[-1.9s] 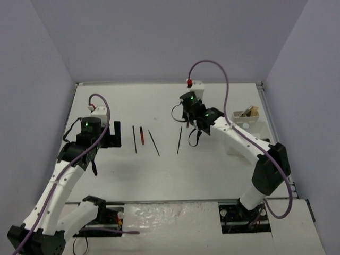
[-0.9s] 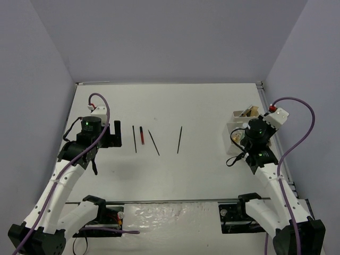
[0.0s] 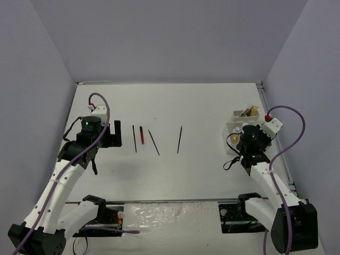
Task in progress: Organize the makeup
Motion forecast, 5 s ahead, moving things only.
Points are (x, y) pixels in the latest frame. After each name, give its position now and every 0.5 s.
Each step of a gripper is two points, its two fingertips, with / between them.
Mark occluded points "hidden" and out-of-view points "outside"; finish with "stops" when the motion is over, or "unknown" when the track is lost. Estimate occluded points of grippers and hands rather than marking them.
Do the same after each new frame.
red lip gloss tube: (142, 135) (142, 135) (142, 135) (142, 135) (142, 135) (142, 135) (165, 131) (181, 130) (186, 129) (186, 129) (193, 129)
robot's left gripper: (99, 137)/(120, 137) (99, 137)/(120, 137) (110, 142)/(130, 141) (132, 132)/(146, 131) (139, 137)/(145, 136) (142, 139)/(144, 139) (157, 132)/(159, 132) (179, 134)/(181, 136) (183, 134)/(185, 136) (183, 133)/(185, 135) (172, 127)/(186, 139)
robot's right gripper: (270, 134)/(272, 136) (266, 129)/(276, 139) (240, 102)/(262, 111) (218, 117)/(237, 120) (216, 120)/(236, 122) (216, 121)/(235, 123) (207, 122)/(223, 123) (189, 126)/(202, 123) (183, 126)/(192, 124) (184, 127)/(187, 126) (191, 125)/(193, 124)

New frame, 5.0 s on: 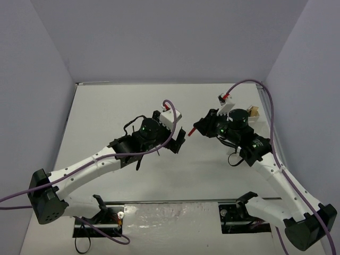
thin black makeup pencil: (134, 139) (134, 139) (134, 139) (134, 139) (134, 139) (134, 139) (134, 139) (134, 139) (139, 138) (148, 137) (169, 124)
robot's left gripper: (168, 127)/(185, 139) (113, 128)/(134, 128) (102, 140)/(122, 137) (101, 139)/(122, 137) (102, 141)/(122, 139) (103, 142)/(123, 140) (115, 148)/(132, 144) (129, 141)/(142, 139) (133, 143)/(137, 142) (135, 144)/(136, 144) (165, 131)/(166, 131)
robot's right gripper: (195, 124)/(198, 124) (244, 124)/(247, 125) (263, 133)/(266, 135) (263, 136)/(266, 138) (263, 138)/(266, 140) (256, 132)/(268, 141) (245, 118)/(265, 129) (237, 122)/(258, 130) (237, 125)/(258, 132) (231, 126)/(252, 131) (204, 131)/(220, 128)

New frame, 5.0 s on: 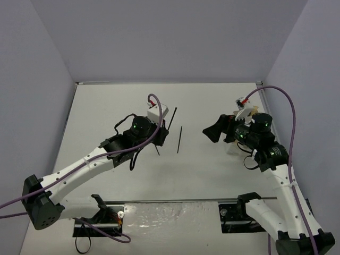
thin black makeup pencil: (171, 123) (188, 132) (192, 133) (195, 132) (228, 132) hidden hidden hidden hidden hidden hidden
robot's left gripper: (167, 131)/(168, 132) (183, 139)/(184, 140) (187, 140)/(188, 141) (184, 137)/(192, 143) (145, 130)/(165, 133) (106, 135)/(126, 131) (107, 139)/(127, 135) (107, 140)/(126, 136) (111, 141)/(129, 136) (132, 143)/(151, 139) (147, 145)/(158, 142)
robot's right gripper: (203, 131)/(218, 128) (189, 129)/(201, 125) (190, 127)/(193, 126) (194, 126)/(195, 126) (230, 124)/(232, 124) (261, 131)/(263, 132) (260, 131)/(261, 132) (255, 135)/(259, 137) (246, 124)/(266, 135) (238, 120)/(260, 127) (235, 126)/(258, 131)

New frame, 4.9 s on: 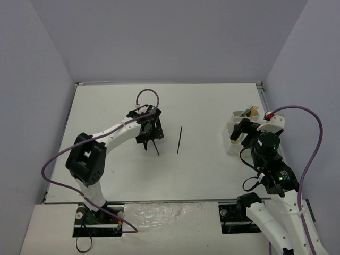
thin black makeup brush: (154, 142) (153, 143) (157, 143) (173, 128) (190, 133) (197, 137) (198, 137) (225, 131) hidden hidden hidden
robot's left gripper: (145, 142)/(159, 139) (152, 149)/(156, 148) (153, 149)/(154, 149) (170, 136)/(171, 136) (188, 142)/(189, 143) (191, 143)/(192, 144) (191, 143)/(192, 144) (174, 131)/(192, 145) (151, 140)/(170, 146) (149, 144)/(168, 149) (148, 146)/(167, 151)
robot's right gripper: (235, 125)/(258, 131) (235, 127)/(257, 132) (231, 128)/(254, 132) (205, 132)/(222, 127) (193, 132)/(207, 126) (196, 129)/(204, 126) (199, 129)/(200, 128) (223, 124)/(225, 124) (255, 127)/(257, 128) (256, 132)/(258, 133) (251, 133)/(253, 134)

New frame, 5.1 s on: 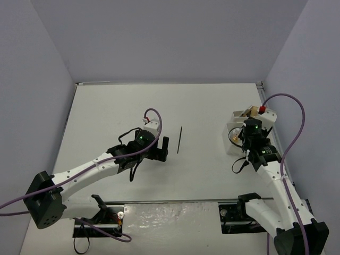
thin black makeup brush: (180, 140) (180, 140) (180, 140) (181, 137) (183, 132) (185, 126) (200, 131) (204, 133) (207, 134) (224, 132) hidden
robot's left gripper: (149, 146)/(167, 151) (163, 139)/(180, 143) (170, 144)/(180, 146) (173, 147)/(178, 147) (170, 149)/(171, 150) (178, 139)/(179, 139) (193, 145)/(194, 146) (195, 144)/(195, 145) (193, 142)/(196, 147) (172, 130)/(189, 144) (115, 129)/(136, 130)
robot's right gripper: (248, 131)/(256, 135) (246, 121)/(269, 130) (252, 123)/(275, 134) (252, 127)/(275, 137) (243, 127)/(266, 134) (216, 128)/(234, 127) (206, 126)/(220, 123) (203, 130)/(210, 128) (204, 130)/(206, 130) (231, 125)/(233, 126) (258, 128)/(260, 128)

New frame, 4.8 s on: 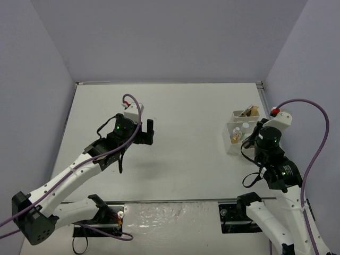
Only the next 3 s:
robot's left gripper: (132, 127)/(153, 132) (99, 132)/(121, 130) (98, 135)/(119, 134) (98, 135)/(120, 134) (92, 139)/(115, 138) (79, 142)/(104, 140) (75, 148)/(100, 147)
robot's right gripper: (256, 128)/(258, 128) (256, 130)/(257, 130) (250, 136)/(252, 136) (244, 128)/(263, 137) (260, 121)/(285, 130) (268, 143)/(296, 148) (273, 154)/(302, 158)

